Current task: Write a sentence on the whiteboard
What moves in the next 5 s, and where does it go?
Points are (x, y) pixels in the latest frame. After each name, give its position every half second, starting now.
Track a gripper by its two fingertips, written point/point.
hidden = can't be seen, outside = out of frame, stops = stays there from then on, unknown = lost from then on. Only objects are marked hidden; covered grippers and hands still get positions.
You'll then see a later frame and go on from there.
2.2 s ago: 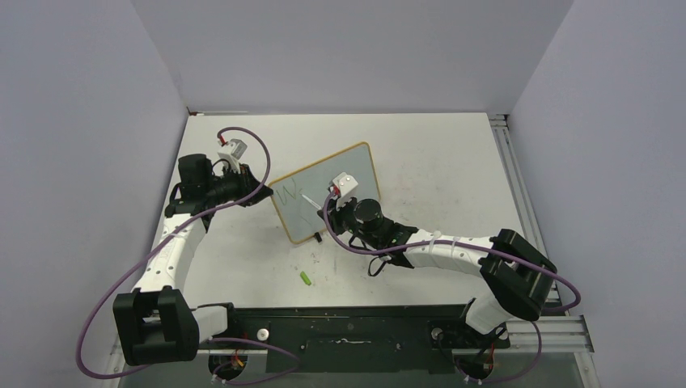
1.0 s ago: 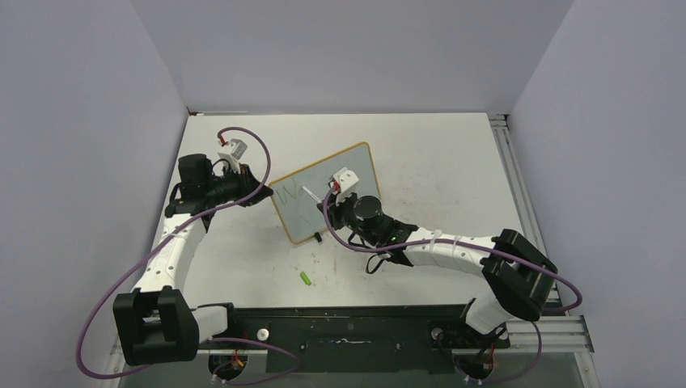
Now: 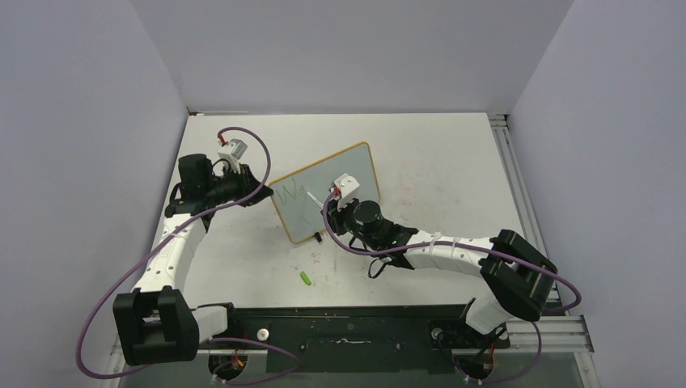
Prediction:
white marker pen: (323, 207) (323, 201) (323, 196) (320, 196) (319, 197) (322, 202) (325, 207) (326, 205) (322, 197) stops

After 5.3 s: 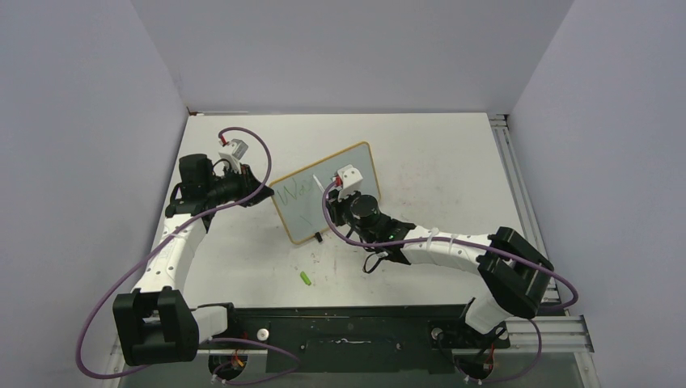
robot's right gripper: (326, 199)/(330, 197) (327, 200)/(331, 198) (332, 200)/(336, 198) (337, 205)/(341, 203) (335, 208)/(339, 205) (329, 201)/(333, 199) (329, 203)/(333, 200) (334, 212)/(338, 209) (332, 207)/(336, 204) (330, 199)/(334, 197) (333, 204)/(337, 202)

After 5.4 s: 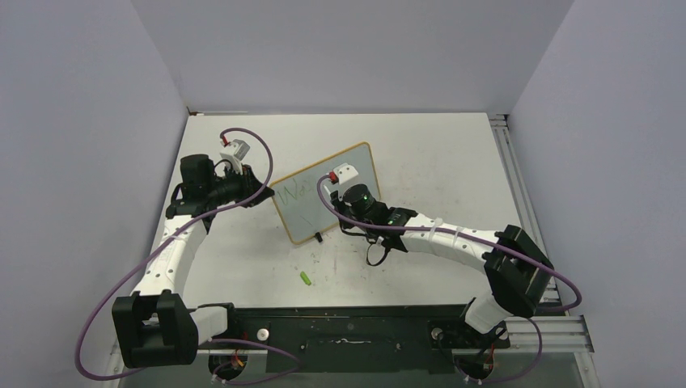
white marker pen: (332, 198) (338, 199) (341, 211) (350, 240) (347, 254) (344, 255) (344, 252) (342, 252) (340, 253) stops
robot's left gripper: (271, 190)/(273, 191) (264, 188)/(279, 193) (261, 181)/(285, 194) (320, 230)/(330, 257) (329, 242)/(334, 265) (335, 263)/(335, 267) (334, 260)/(336, 264) (335, 256)/(336, 259) (334, 256)/(335, 260) stops
robot's right gripper: (337, 210)/(341, 208) (341, 211)/(345, 208) (345, 221)/(347, 218) (345, 248)/(346, 246) (344, 266)/(344, 263) (344, 265)/(344, 262) (352, 237)/(357, 229) (345, 252)/(347, 245) (343, 252)/(344, 248) (342, 255)/(342, 252) (342, 255)/(342, 254)

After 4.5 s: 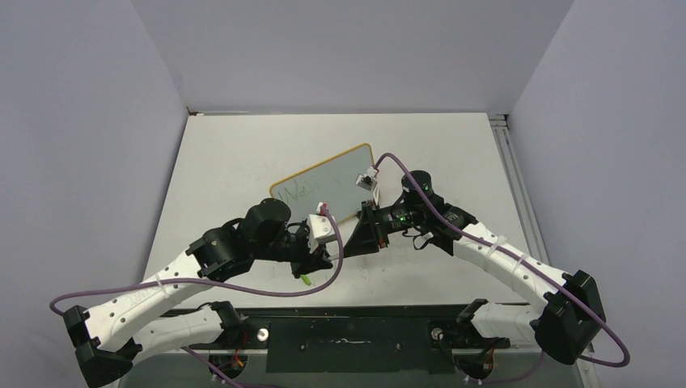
white marker pen: (339, 256) (339, 256) (342, 229) (351, 200) (342, 194) (337, 192) (334, 190) (332, 189) (332, 189) (334, 194) (335, 196)
robot's left gripper: (332, 259)/(332, 263) (331, 260)/(332, 264) (307, 204)/(328, 232) (260, 180)/(286, 189) (269, 189)/(288, 194) (272, 191)/(284, 194) stops
robot's right gripper: (342, 255)/(342, 252) (342, 255)/(342, 253) (349, 227)/(352, 224) (350, 205)/(354, 203) (345, 196)/(348, 194) (339, 193)/(343, 190) (338, 193)/(342, 190) (336, 191)/(340, 188) (337, 191)/(340, 188) (338, 196)/(341, 194) (339, 199)/(342, 196)

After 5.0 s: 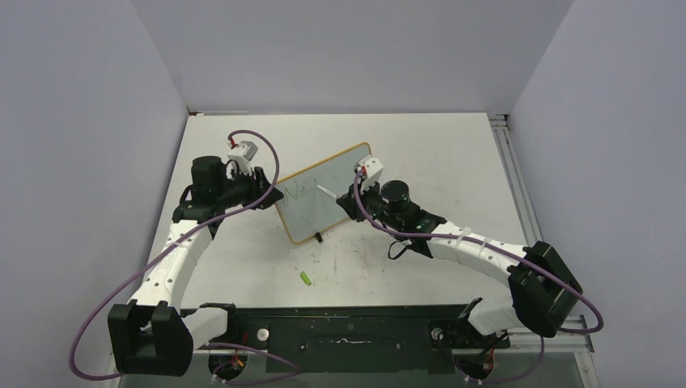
white marker pen: (336, 196) (335, 192) (335, 189) (337, 191) (340, 193) (341, 190) (343, 187) (344, 187) (348, 194) (353, 189) (352, 189)
robot's right gripper: (339, 199)/(342, 196) (338, 195)/(342, 192) (339, 192)/(342, 190) (342, 196)/(346, 194) (344, 198)/(347, 195) (344, 193)/(348, 191) (346, 189)/(350, 187) (346, 189)/(350, 187) (351, 200)/(355, 198) (356, 195)/(360, 193) (354, 194)/(358, 192)

